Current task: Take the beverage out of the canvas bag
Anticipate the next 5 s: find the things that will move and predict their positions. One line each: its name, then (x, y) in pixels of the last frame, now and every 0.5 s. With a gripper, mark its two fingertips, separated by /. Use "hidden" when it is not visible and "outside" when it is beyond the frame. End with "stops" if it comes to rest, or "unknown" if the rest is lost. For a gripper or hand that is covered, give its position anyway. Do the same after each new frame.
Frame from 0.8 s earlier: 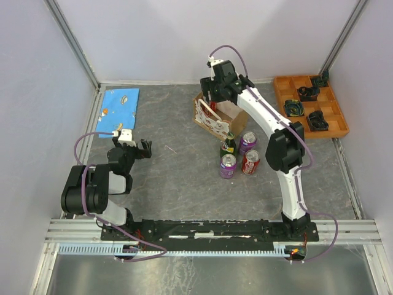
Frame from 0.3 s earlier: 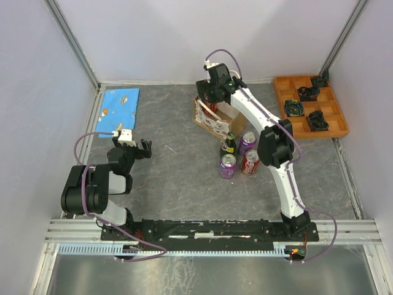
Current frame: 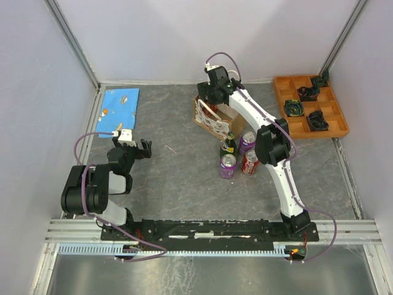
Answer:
red cola can: (212, 111) (212, 111) (212, 106) (206, 86) (198, 100) (195, 130) (203, 145) (203, 149) stops
robot's right gripper: (203, 104)/(220, 100) (205, 103)/(217, 99) (205, 100)/(218, 96) (207, 76)/(221, 71) (189, 98)/(202, 87) (193, 134)/(204, 124) (198, 148)/(209, 139) (199, 152)/(210, 144) (195, 152)/(210, 141) (187, 131)/(203, 119) (219, 97)/(239, 91)

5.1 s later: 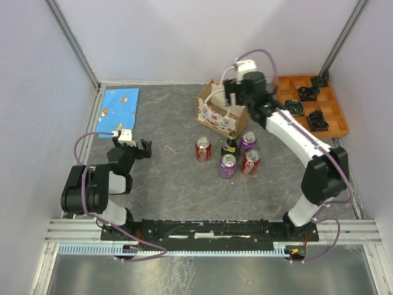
canvas bag with handles: (223, 109) (242, 110) (260, 111) (260, 111) (260, 111) (260, 111) (256, 109) (240, 107) (224, 107) (220, 108) (219, 109)
robot's right gripper: (227, 95)/(247, 90) (289, 101)/(311, 107) (288, 106)/(311, 111) (274, 93)/(297, 95) (235, 86)/(248, 83) (231, 105)/(241, 102) (235, 108)/(236, 108) (223, 103)/(223, 103) (199, 114)/(213, 105) (198, 103)/(215, 92) (255, 73)/(278, 71)

